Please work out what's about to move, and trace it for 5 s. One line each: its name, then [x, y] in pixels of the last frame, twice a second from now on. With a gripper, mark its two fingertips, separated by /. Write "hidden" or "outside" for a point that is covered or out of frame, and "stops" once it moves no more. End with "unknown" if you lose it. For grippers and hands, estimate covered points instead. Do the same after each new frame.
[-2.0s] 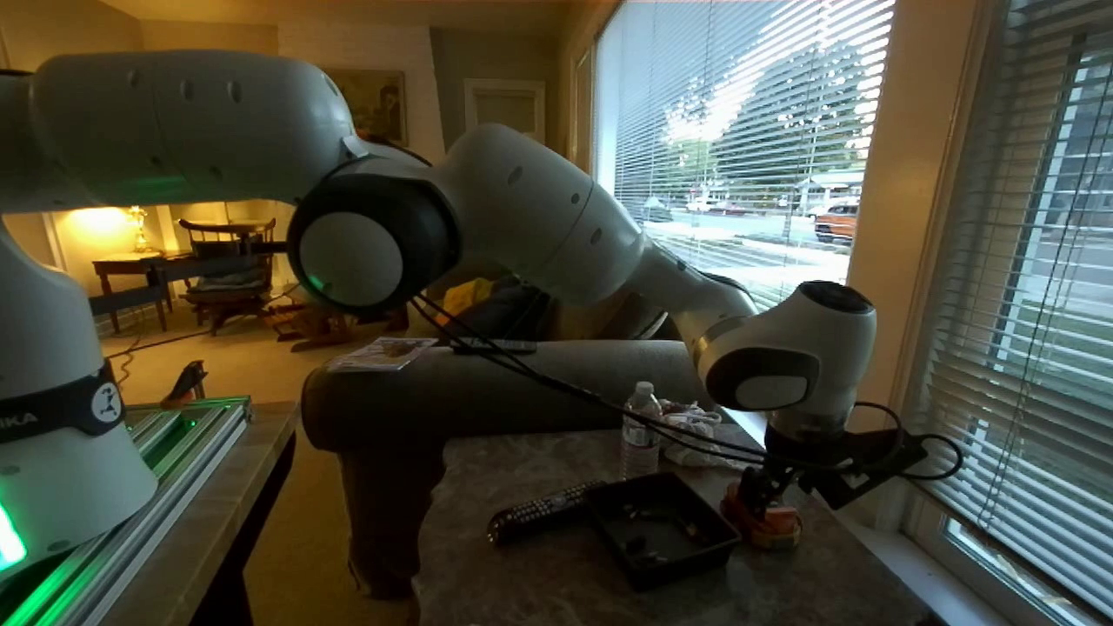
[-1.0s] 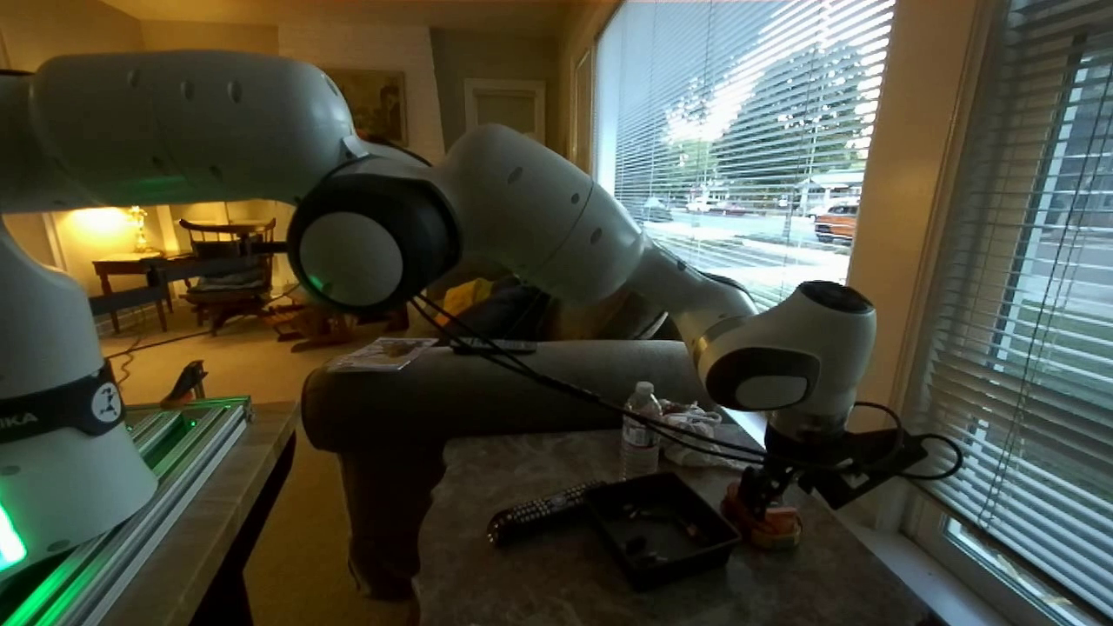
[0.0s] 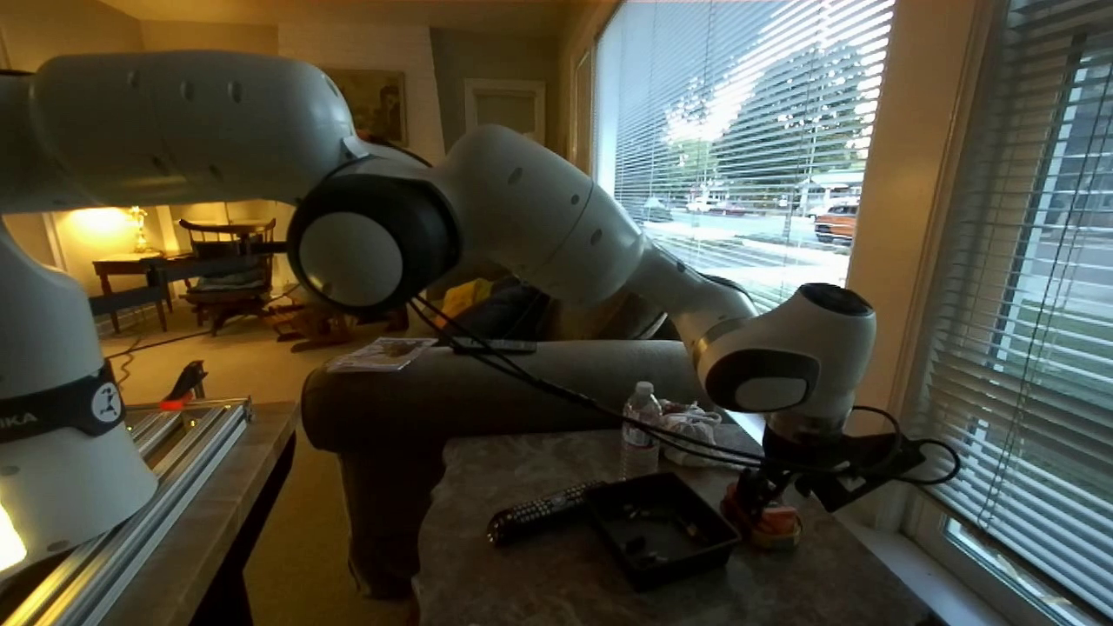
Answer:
gripper: [800, 496]/[754, 520] [782, 509]/[735, 531] [783, 509]/[736, 532] [793, 481]/[747, 506] [761, 472]/[714, 490] [743, 479]/[694, 492] [719, 488]/[668, 496] [712, 510]/[659, 515] [724, 523]/[670, 533] [720, 537]/[679, 545] [712, 541]/[699, 543]

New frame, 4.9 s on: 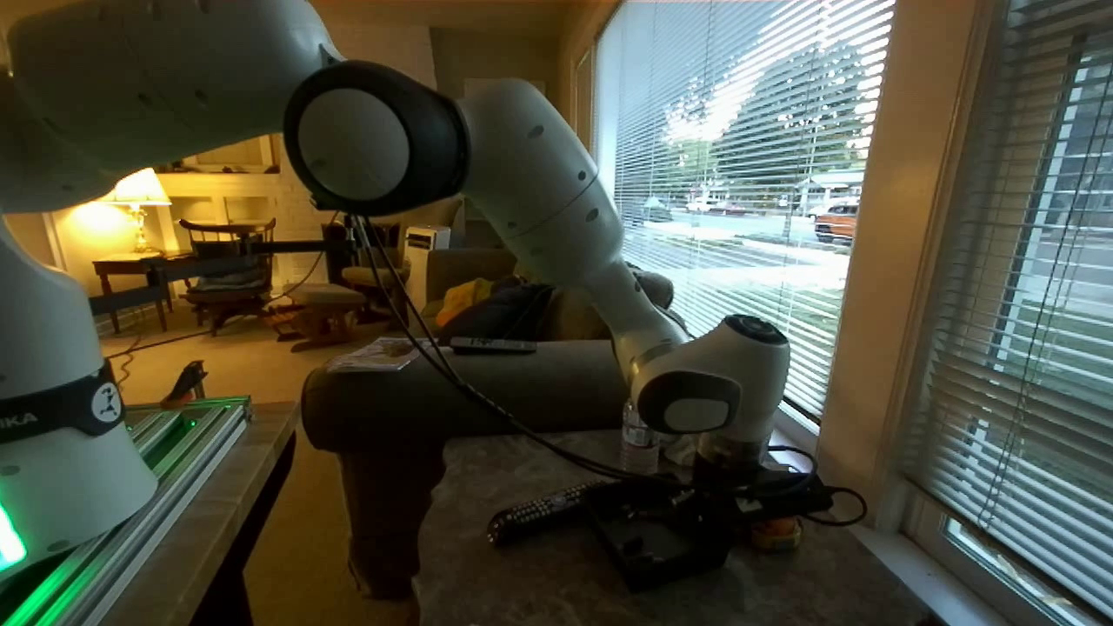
black square tray: [657, 529] [656, 529] [654, 529] [662, 528] [671, 527] [669, 529] [670, 530] [676, 528] stops
gripper: [714, 540]/[698, 544] [711, 542]/[699, 544] [709, 544]/[697, 545] [719, 546]/[706, 547] [725, 560]/[711, 557] [718, 566]/[705, 561] [719, 572]/[706, 565] [721, 572]/[709, 563] stops

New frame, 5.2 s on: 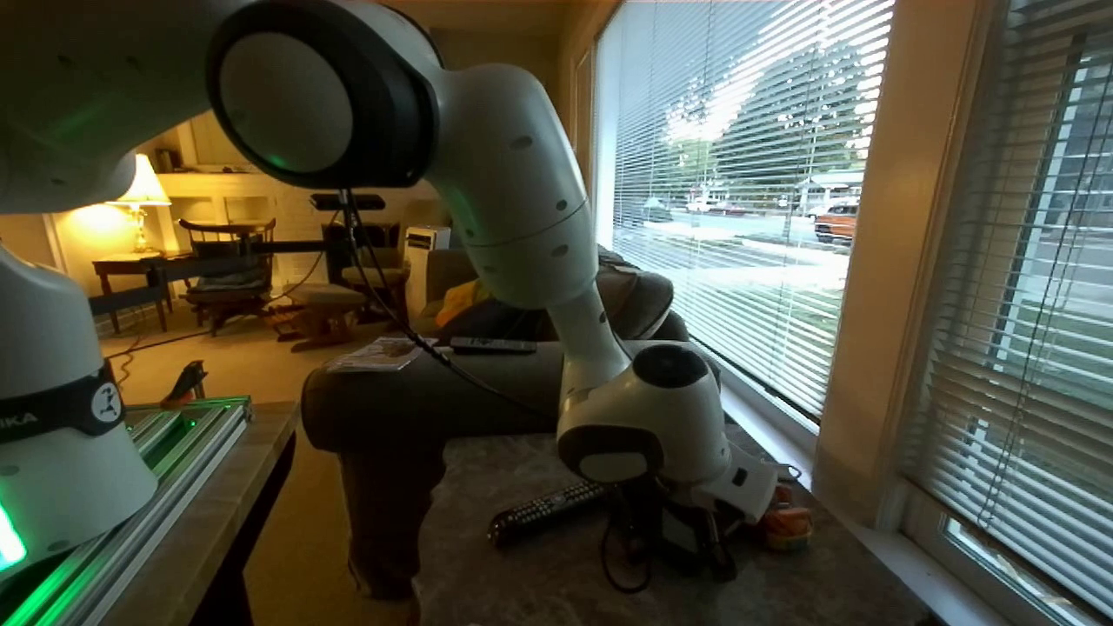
gripper: [714, 565]/[709, 552] [708, 557]/[704, 545] [705, 551]/[702, 539] [712, 543]/[705, 522] [723, 537]/[707, 490] [707, 509]/[691, 460] [692, 471]/[676, 426] [672, 471]/[658, 426] [622, 468]/[616, 419] [619, 477]/[609, 433] [609, 455]/[592, 420]

